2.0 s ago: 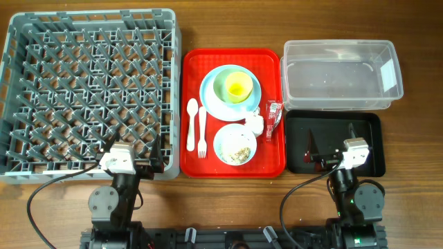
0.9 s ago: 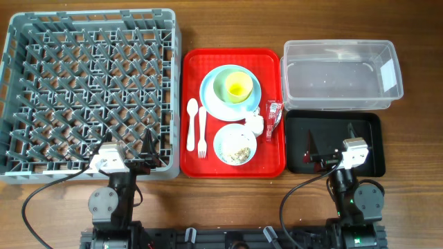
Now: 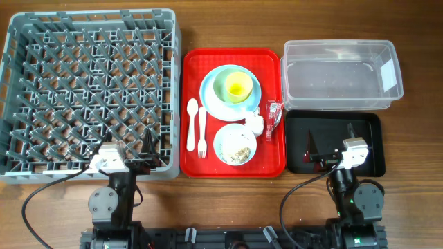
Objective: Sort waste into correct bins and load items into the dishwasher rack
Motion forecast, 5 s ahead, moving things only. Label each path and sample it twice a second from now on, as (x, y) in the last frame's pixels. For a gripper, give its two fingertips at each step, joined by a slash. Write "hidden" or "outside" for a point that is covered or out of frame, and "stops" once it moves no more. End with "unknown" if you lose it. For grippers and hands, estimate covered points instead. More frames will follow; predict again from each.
robot's left gripper: (110, 133)/(147, 130) (110, 130)/(147, 128) (96, 120)/(145, 134) (115, 74)/(158, 91) (176, 82)/(176, 82) (239, 131)/(239, 131) (239, 133)/(239, 133) (231, 124)/(238, 123) (209, 119)/(211, 118) (200, 127)/(207, 125) (205, 131)/(209, 131)

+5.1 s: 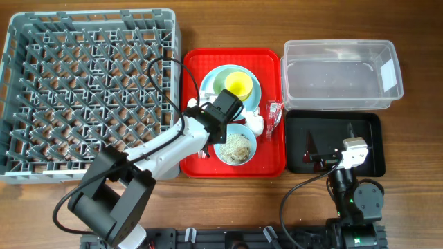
white plastic fork: (202, 132) (202, 132) (202, 131) (203, 130) hidden hidden hidden hidden hidden hidden (170, 111)
robot's left gripper: (204, 131)/(209, 131) (203, 126)/(209, 127) (201, 128)/(205, 128) (201, 127)/(202, 127) (200, 124)/(200, 124) (164, 84)/(165, 84) (163, 83)/(163, 83) (161, 90)/(169, 91) (158, 82)/(166, 81) (194, 112)/(194, 112) (199, 124)/(207, 124)

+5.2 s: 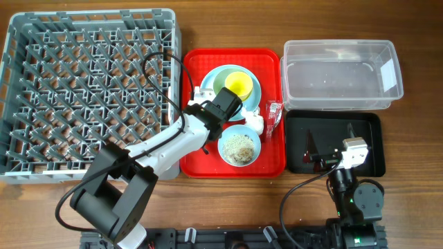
white plastic spoon: (192, 124) (192, 124) (192, 124) hidden hidden hidden hidden hidden (165, 120) stops
robot's left gripper: (194, 124)/(202, 124) (192, 119)/(198, 119) (188, 121)/(195, 121) (195, 121)/(197, 121) (200, 113)/(200, 113) (176, 88)/(176, 88) (158, 88)/(158, 88) (160, 93)/(160, 93) (149, 89)/(166, 88) (122, 73)/(163, 62) (122, 74)/(163, 62)
robot's right gripper: (309, 130)/(347, 124) (309, 130)/(347, 124) (309, 130)/(347, 124) (309, 130)/(347, 124) (309, 130)/(347, 124) (309, 130)/(347, 124) (309, 130)/(347, 124) (309, 130)/(347, 124) (309, 130)/(347, 124) (301, 132)/(334, 122) (292, 93)/(319, 90)

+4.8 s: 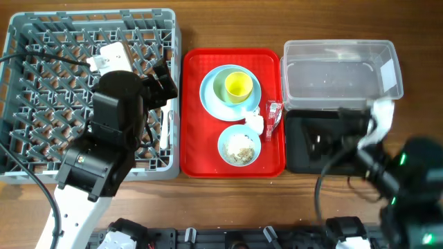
light blue bowl: (239, 145) (239, 145) (239, 145) (239, 145) (239, 145) (239, 145) (245, 146) (253, 148) (273, 141) (309, 130) (329, 124)
rice and food scraps: (239, 149) hidden hidden (239, 149) (239, 149) hidden hidden (257, 154) (274, 145) (313, 136) (333, 138)
robot's right gripper: (303, 118)/(338, 108) (252, 125)/(253, 125) (222, 168)/(235, 164) (254, 121)/(269, 121) (239, 127)/(247, 125) (209, 156)/(224, 150) (228, 152)/(230, 151) (233, 151)/(233, 151) (241, 143)/(241, 142) (304, 115)/(304, 115) (335, 120)/(335, 120)

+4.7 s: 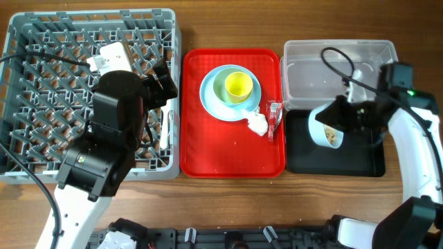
light blue bowl: (325, 127) (331, 123) (336, 119) (337, 118) (336, 118) (336, 118) (331, 120) (319, 123) (279, 133) (240, 144) (204, 153)
rice and food scraps: (331, 134) (334, 140) (337, 147) stops
robot's right gripper: (317, 117)/(317, 117) (346, 117)/(346, 117) (346, 115)/(346, 115) (349, 110)/(349, 111) (349, 110)/(349, 111) (350, 109)/(350, 109) (349, 110)/(349, 110) (331, 103)/(331, 103) (252, 130)/(253, 130) (193, 160)/(193, 160) (196, 161)/(204, 157)

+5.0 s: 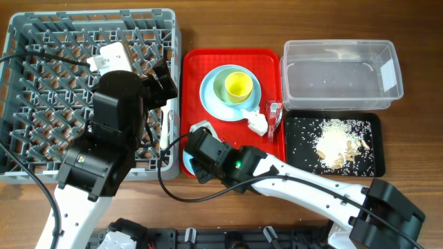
crumpled white napkin: (256, 122) (255, 123) (254, 124) hidden hidden (324, 88) stops
robot's right gripper: (198, 160)/(202, 158) (247, 120)/(266, 116) (247, 130)/(265, 125) (262, 97)/(262, 97) (336, 69)/(343, 71) (297, 77)/(333, 81) (278, 138)/(278, 138) (267, 133)/(277, 135) (267, 124)/(279, 127) (266, 127)/(278, 129) (270, 128)/(274, 129)

